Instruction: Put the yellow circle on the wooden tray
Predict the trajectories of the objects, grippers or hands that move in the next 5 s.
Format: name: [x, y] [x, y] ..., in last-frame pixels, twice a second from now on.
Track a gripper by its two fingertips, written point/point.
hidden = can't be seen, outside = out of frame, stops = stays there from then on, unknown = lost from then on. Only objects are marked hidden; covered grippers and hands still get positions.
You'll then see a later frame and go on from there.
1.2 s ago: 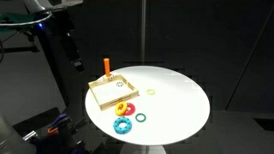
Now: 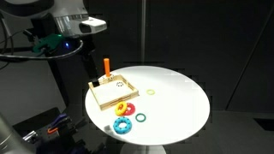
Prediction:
gripper: [96, 87]/[93, 77] [106, 99]/[102, 88] [115, 106]/[110, 95] [116, 105]/[111, 95] [121, 107]/[114, 97] [121, 111]/[115, 102] [126, 113]/[118, 104] [129, 111]/[121, 103] [131, 112]/[122, 104] [131, 116]/[122, 107] [129, 114]/[123, 109]

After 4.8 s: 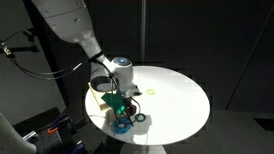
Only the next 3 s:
thick yellow ring: [122, 109] [123, 105] [123, 102] [121, 94] [117, 90] [118, 95] [119, 95]
gripper: [130, 116]/[122, 108] [129, 111]/[125, 108] [129, 106]/[127, 104] [127, 97]/[124, 96] [121, 93]/[119, 92] [123, 97]/[115, 92] [127, 98]/[117, 92]

